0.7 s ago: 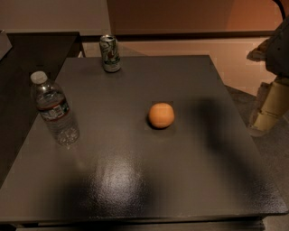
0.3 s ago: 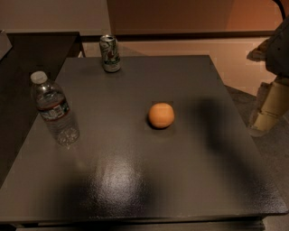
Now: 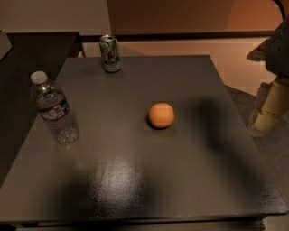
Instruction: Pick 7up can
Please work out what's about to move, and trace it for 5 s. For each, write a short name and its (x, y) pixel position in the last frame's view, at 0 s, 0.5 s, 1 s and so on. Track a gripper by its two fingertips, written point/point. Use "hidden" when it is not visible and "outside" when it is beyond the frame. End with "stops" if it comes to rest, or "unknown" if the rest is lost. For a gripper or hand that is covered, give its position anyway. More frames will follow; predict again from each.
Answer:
robot gripper: (254, 132)/(248, 56) (225, 103)/(228, 35) (205, 86)/(214, 22) (188, 82)/(198, 22) (173, 81)/(185, 25) (160, 78)/(175, 29) (148, 75)/(168, 34) (135, 73)/(158, 38) (130, 72)/(154, 39) (128, 72)/(153, 39) (125, 71)/(151, 38)

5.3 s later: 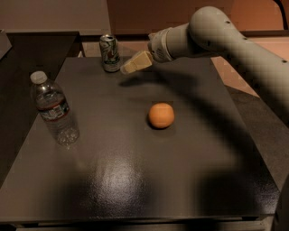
green 7up can: (110, 54) (110, 54) (110, 54) (110, 54) (110, 54) (110, 54) (111, 53) (112, 51) (113, 49) (116, 41) (116, 30)
robot gripper: (123, 70)/(149, 37) (120, 68)/(146, 36) (115, 67)/(142, 36) (109, 67)/(137, 37) (103, 68)/(131, 38) (99, 65)/(123, 40) (100, 61)/(120, 41) (103, 57)/(119, 40) (106, 52)/(119, 39) (107, 45)/(121, 31) (107, 33)/(122, 18)

